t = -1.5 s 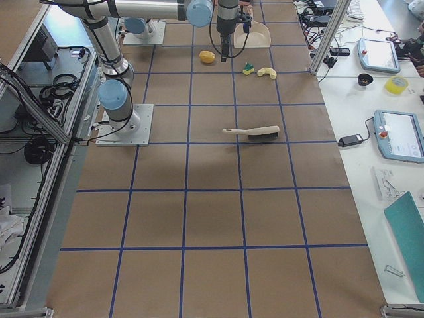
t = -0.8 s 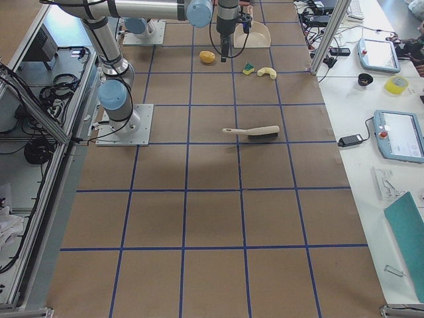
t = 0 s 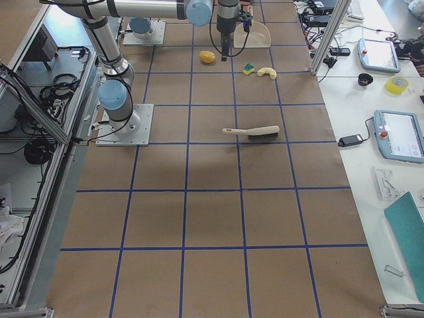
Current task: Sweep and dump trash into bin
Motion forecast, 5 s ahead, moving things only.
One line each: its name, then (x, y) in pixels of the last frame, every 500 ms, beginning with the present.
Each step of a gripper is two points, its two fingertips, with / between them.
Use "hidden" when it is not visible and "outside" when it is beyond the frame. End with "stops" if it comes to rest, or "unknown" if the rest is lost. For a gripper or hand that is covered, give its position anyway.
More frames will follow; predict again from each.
robot's left gripper: outside outside outside (243, 2)/(257, 2) (248, 6)/(261, 7) (245, 8)/(258, 8) (244, 10)/(257, 11) (244, 13)/(255, 14) (246, 16)/(253, 16) (248, 15)/(252, 16) (249, 14)/(253, 14)
robot's right gripper: (224, 48)/(224, 61) (223, 48)/(224, 61) (224, 48)/(225, 61) (226, 54)/(228, 68) (231, 74)/(234, 88) (233, 95)/(237, 108) (232, 109)/(235, 124) (233, 122)/(235, 136) (231, 126)/(234, 140) (232, 128)/(233, 140) (232, 131)/(233, 138)

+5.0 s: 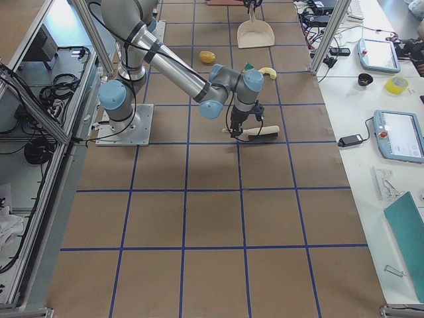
beige hand brush: (256, 133) (260, 127) (263, 121) (263, 101) (259, 86) (254, 77) (249, 68) (248, 62) (248, 56) (252, 58) (262, 70)
beige dustpan: (255, 32) (256, 33) (257, 33) (256, 38) (257, 42) (259, 46) (260, 50) (261, 54) (262, 58) (263, 60) (266, 59)
yellow-green sponge piece: (248, 69) hidden hidden hidden hidden hidden (250, 63) (250, 63) (251, 63) (252, 62) (254, 61)
robot's left gripper: (249, 14)/(253, 14) (252, 12)/(257, 12) (253, 13)/(258, 13) (252, 17)/(257, 17) (253, 23)/(258, 23) (254, 27)/(259, 27) (254, 29)/(259, 29) (256, 32)/(261, 32) (257, 35)/(262, 35) (257, 43)/(262, 42) (258, 42)/(263, 41)
robot's right gripper: (232, 131)/(233, 138) (232, 132)/(233, 136) (238, 124)/(239, 128) (241, 98)/(242, 102) (242, 84)/(243, 87) (237, 74)/(237, 77) (227, 64)/(227, 67) (224, 57)/(223, 59) (225, 51)/(224, 54) (231, 53)/(231, 56) (242, 68)/(242, 71)

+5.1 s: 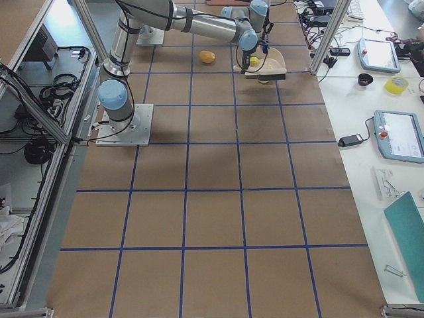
beige hand brush: (264, 73) (260, 76) (256, 76) (254, 71) (252, 66) (253, 66) (255, 67) (257, 69) stops
beige dustpan: (266, 58) (265, 56) (264, 53) (263, 52) (262, 50) (263, 51) (264, 52) (264, 54) stops
yellow-green sponge piece: (254, 61) (254, 58) (253, 55) (252, 53) (252, 51) (252, 52) (252, 53) (252, 55) stops
robot's left gripper: (258, 41)/(263, 41) (258, 39)/(263, 39) (257, 33)/(262, 32) (254, 29)/(259, 29) (253, 28)/(258, 28) (254, 32)/(259, 31) (256, 33)/(261, 32) (255, 33)/(260, 33) (255, 34)/(260, 33) stops
robot's right gripper: (243, 71)/(243, 74) (238, 78)/(237, 81) (235, 73)/(234, 76) (232, 66)/(231, 69) (231, 61)/(230, 64) (229, 56)/(228, 59) (232, 55)/(232, 57) (236, 64)/(236, 67) (233, 71)/(234, 74) (237, 72)/(237, 75) (237, 71)/(237, 74)

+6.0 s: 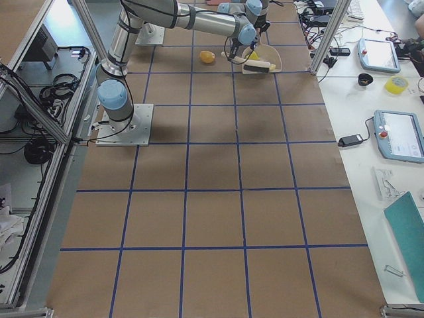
beige hand brush: (250, 64) (250, 55) (249, 47) (245, 51) (239, 53) (233, 54) (226, 56) (220, 60) (212, 64) (202, 63) (198, 62)
beige dustpan: (262, 57) (261, 57) (261, 56) (265, 44) (256, 39) (246, 34) (237, 30) (225, 30) (216, 32) (212, 34) (211, 36)
yellow-green sponge piece: (253, 56) (252, 57) (252, 57) (255, 44) (247, 39) (238, 35) (229, 30) (219, 31) (210, 31) (206, 32) (205, 34)
pale curved peel piece: (268, 67) (267, 65) (266, 63) (271, 50) (261, 45) (251, 40) (241, 36) (230, 37) (221, 39) (217, 40) (216, 42)
robot's left gripper: (254, 37)/(259, 36) (254, 37)/(259, 36) (254, 38)/(260, 37) (256, 30)/(261, 29) (252, 16)/(257, 16) (243, 13)/(248, 12) (232, 14)/(237, 14) (223, 12)/(228, 12) (211, 14)/(216, 14) (207, 15)/(212, 15) (207, 18)/(212, 18)
robot's right gripper: (230, 58)/(229, 61) (228, 50)/(228, 53) (226, 44)/(226, 47) (222, 48)/(222, 51) (215, 51)/(214, 54) (211, 50)/(210, 52) (204, 51)/(203, 53) (198, 58)/(197, 60) (190, 58)/(189, 60) (178, 59)/(177, 62) (175, 57)/(174, 59)

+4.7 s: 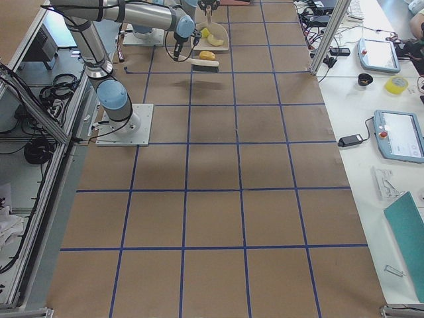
beige hand brush: (198, 63) (197, 61) (196, 60) (197, 57) (198, 54) (199, 50) (202, 49) (205, 50) (222, 65) (242, 83) (257, 100)
beige dustpan: (211, 35) (211, 37) (211, 39) (212, 41) (212, 43) (213, 45) (214, 46) (216, 47) (220, 37) (224, 24) (227, 15)
yellow-green sponge piece: (205, 32) (205, 35) (205, 37) (206, 39) (207, 41) (209, 43) (210, 44) (212, 46) (215, 36) (220, 24) (223, 15)
pale curved peel piece: (215, 41) (216, 43) (216, 45) (217, 47) (219, 48) (220, 50) (222, 51) (224, 53) (228, 43) (232, 30) (235, 21)
orange potato-like lump: (207, 57) (207, 57) (207, 56) (208, 55) (208, 54) (208, 52) (209, 51) hidden hidden hidden (223, 19)
robot's left gripper: (206, 16)/(211, 16) (207, 19)/(212, 19) (207, 20)/(212, 19) (207, 19)/(212, 19) (207, 21)/(212, 21) (208, 23)/(213, 23) (210, 29)/(215, 29) (212, 33)/(217, 33) (218, 26)/(223, 25) (222, 14)/(227, 14) outside
robot's right gripper: (176, 58)/(175, 61) (175, 56)/(174, 58) (176, 53)/(175, 56) (176, 54)/(174, 56) (178, 51)/(177, 53) (180, 46)/(179, 49) (181, 42)/(180, 45) (183, 45)/(182, 47) (199, 53)/(198, 56) (223, 78)/(222, 82) (234, 103)/(234, 106)

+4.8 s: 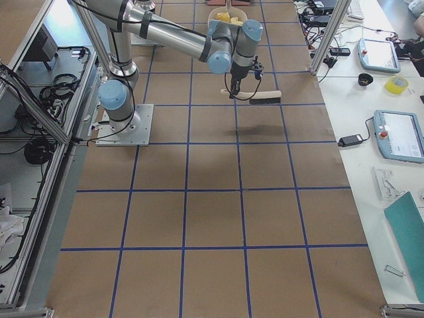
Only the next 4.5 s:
beige hand brush: (256, 96) (257, 109) (259, 123) (259, 129) stops
robot's left gripper: (226, 4)/(231, 4) outside outside outside outside outside outside outside outside outside
robot's right gripper: (231, 95)/(231, 99) (238, 115)/(238, 119) (235, 126)/(235, 130) (235, 130)/(236, 134) (236, 131)/(236, 135) (236, 131)/(237, 135) (236, 131)/(237, 135) (236, 130)/(237, 135) (236, 128)/(237, 136) (238, 122)/(240, 134)

